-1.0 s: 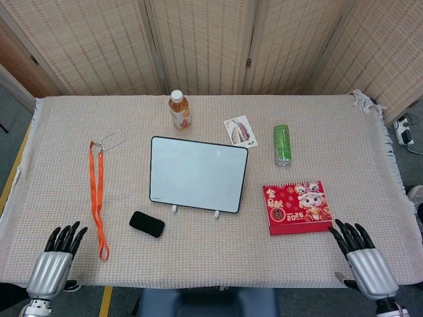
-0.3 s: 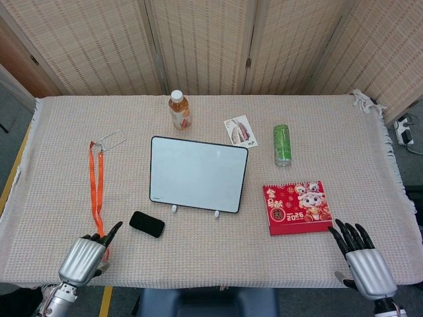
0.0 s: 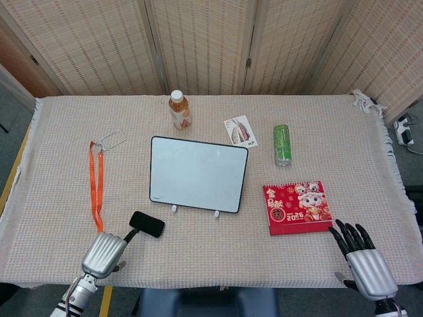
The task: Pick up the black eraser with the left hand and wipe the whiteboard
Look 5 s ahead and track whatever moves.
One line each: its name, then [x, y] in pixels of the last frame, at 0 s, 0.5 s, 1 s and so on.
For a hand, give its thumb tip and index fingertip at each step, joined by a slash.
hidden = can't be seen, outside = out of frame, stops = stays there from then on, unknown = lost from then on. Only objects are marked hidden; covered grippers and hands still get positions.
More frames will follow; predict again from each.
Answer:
black eraser: [147, 224] [147, 224] [147, 224] [147, 224] [151, 218] [163, 203] [176, 185] [183, 179] [186, 178] stops
left robot hand: [125, 263]/[137, 230] [141, 243]/[152, 219] [141, 234]/[151, 212] [141, 232]/[149, 211] [145, 226]/[153, 204] [158, 213]/[163, 190] [172, 197]/[176, 174] [179, 191]/[183, 168] [182, 190]/[187, 167] [183, 193]/[188, 163] [182, 195]/[189, 160]
right robot hand: [336, 273]/[329, 227] [336, 272]/[329, 226] [336, 270]/[329, 224] [336, 269]/[329, 223] [336, 269]/[329, 223] [337, 269]/[332, 223] [339, 269]/[334, 222] stops

